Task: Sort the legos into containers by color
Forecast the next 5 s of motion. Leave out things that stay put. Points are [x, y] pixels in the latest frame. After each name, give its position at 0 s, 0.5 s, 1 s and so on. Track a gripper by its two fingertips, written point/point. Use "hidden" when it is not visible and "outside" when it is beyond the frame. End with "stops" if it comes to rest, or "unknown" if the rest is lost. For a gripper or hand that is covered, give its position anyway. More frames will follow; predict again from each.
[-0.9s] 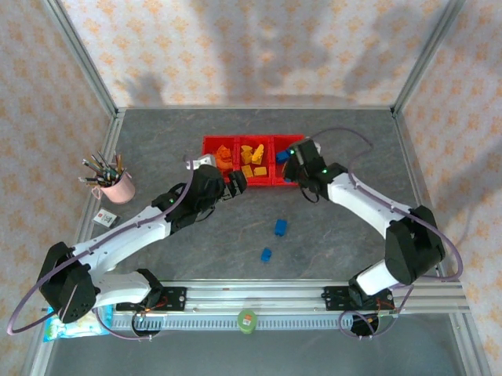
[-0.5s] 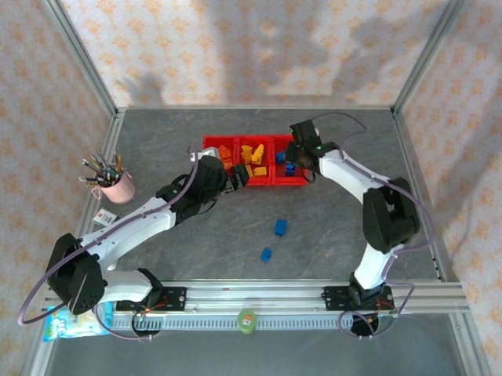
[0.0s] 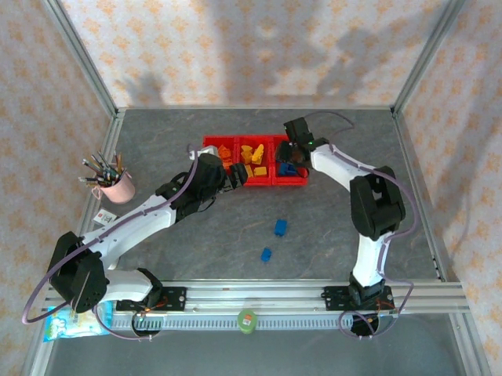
larger blue lego brick: [280, 227] [280, 227] [280, 227] [280, 227] [279, 229] [279, 211] [286, 178] [289, 161] stops
robot's left gripper: [216, 178]/[241, 170] [221, 186]/[246, 179] [219, 201]/[244, 194] [213, 203]/[238, 194] [213, 202]/[238, 194] [215, 199]/[240, 190] [223, 184]/[249, 176] [219, 180]/[244, 172] [218, 180]/[244, 171] [217, 188]/[242, 180] [211, 198]/[236, 190]
robot's right gripper: [281, 154]/[292, 157] [282, 177]/[299, 181] [270, 214]/[292, 217] [266, 220]/[287, 223] [272, 220]/[282, 222] [273, 211]/[281, 212] [291, 159]/[298, 161] [286, 143]/[296, 144] [284, 142]/[299, 144] [276, 175]/[295, 177] [263, 214]/[285, 214]

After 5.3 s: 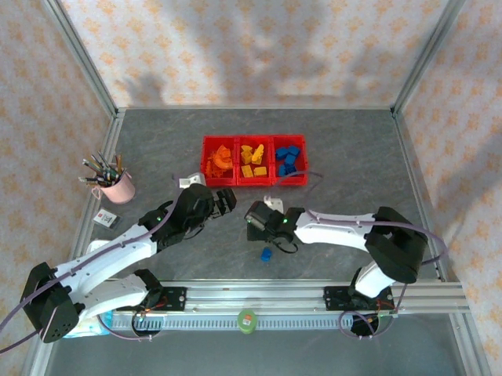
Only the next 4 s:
small blue lego brick: [266, 255] hidden [265, 256] hidden [285, 161] [282, 160] stops
robot's left gripper: [205, 204]/[230, 195] [201, 210]/[225, 200] [200, 211]/[225, 201] [202, 201]/[227, 191] [210, 183]/[235, 173] [208, 179]/[233, 169] [179, 168]/[205, 156] [130, 192]/[157, 180] [137, 186]/[165, 177]
robot's right gripper: [254, 231]/[278, 231] [257, 249]/[274, 250] [266, 249]/[272, 250] [269, 205]/[276, 206] [287, 149]/[293, 150] [279, 147]/[291, 149] [308, 126]/[334, 137] [357, 174]/[381, 189] [344, 174]/[370, 183]

